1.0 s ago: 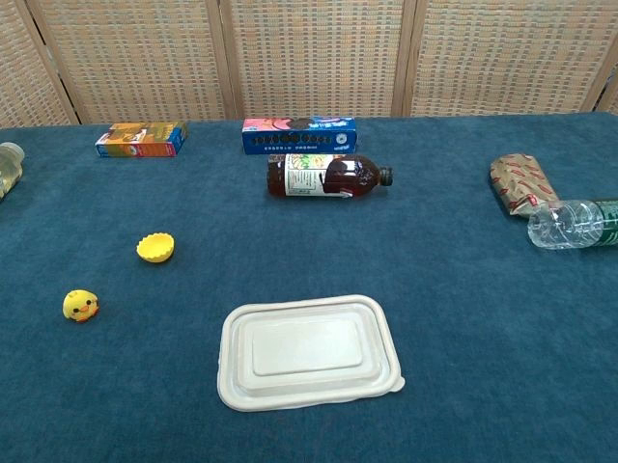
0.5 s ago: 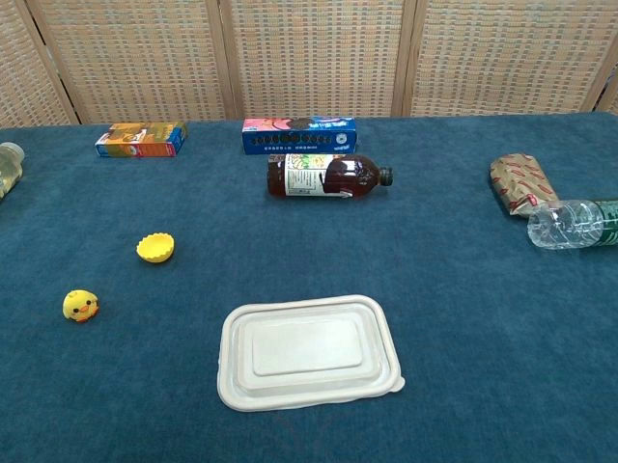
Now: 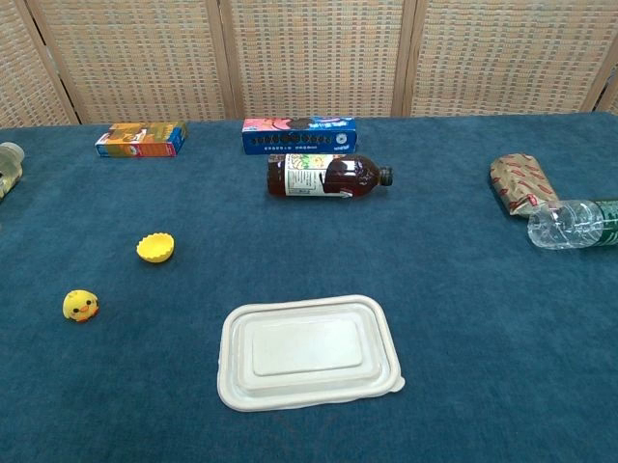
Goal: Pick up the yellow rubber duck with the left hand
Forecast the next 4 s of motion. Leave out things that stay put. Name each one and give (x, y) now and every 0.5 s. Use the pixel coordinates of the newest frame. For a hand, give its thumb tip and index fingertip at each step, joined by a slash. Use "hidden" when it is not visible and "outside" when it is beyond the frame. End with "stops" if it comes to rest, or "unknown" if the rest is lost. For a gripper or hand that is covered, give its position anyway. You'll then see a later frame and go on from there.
yellow rubber duck: (80, 306) (80, 306) (80, 306) (82, 299) (95, 253) (122, 238) (145, 239) (151, 242) (154, 243)
left robot hand: outside (50, 313)/(74, 270) (69, 315)/(87, 283) (77, 312)/(89, 282) (92, 265)/(100, 238) (120, 248)/(125, 223) (143, 248)/(147, 224) (146, 251)/(155, 204) (144, 251)/(162, 169)

